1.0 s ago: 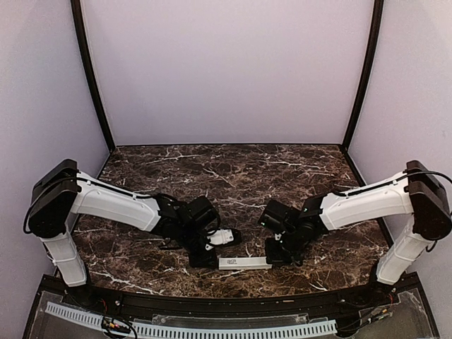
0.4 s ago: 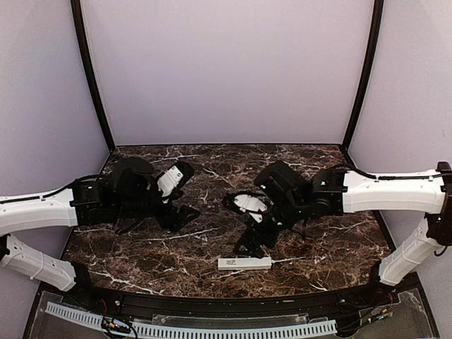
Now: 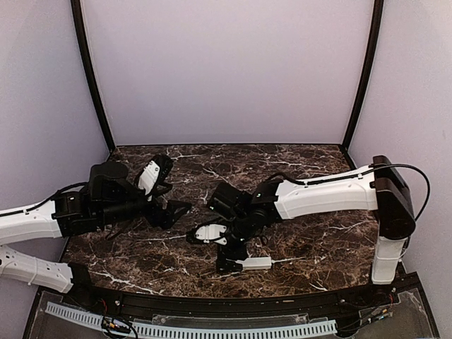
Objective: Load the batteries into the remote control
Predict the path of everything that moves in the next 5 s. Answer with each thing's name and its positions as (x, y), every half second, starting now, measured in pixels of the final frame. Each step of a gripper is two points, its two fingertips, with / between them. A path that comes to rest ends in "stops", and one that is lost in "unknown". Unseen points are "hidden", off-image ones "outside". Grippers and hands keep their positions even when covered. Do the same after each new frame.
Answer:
white remote control: (244, 263) (244, 263) (240, 263) (231, 213) (220, 165) (215, 165) (189, 187) (184, 210) (188, 218) stops
robot's left gripper: (172, 187)/(190, 205) (172, 186)/(191, 204) (169, 182)/(188, 199) (166, 176)/(183, 195) (221, 170)/(225, 192) (224, 176)/(225, 182) (185, 189)/(193, 190) (182, 218)/(190, 217) (184, 226)/(196, 226) (160, 196)/(189, 194) (102, 187)/(129, 177)
robot's right gripper: (218, 272)/(219, 243) (226, 277)/(225, 255) (220, 267)/(220, 260) (213, 194)/(216, 186) (209, 148)/(210, 141) (208, 146)/(208, 137) (235, 149)/(263, 142) (245, 176)/(274, 170) (246, 179)/(274, 173) (251, 179)/(279, 173) (321, 172)/(342, 177)

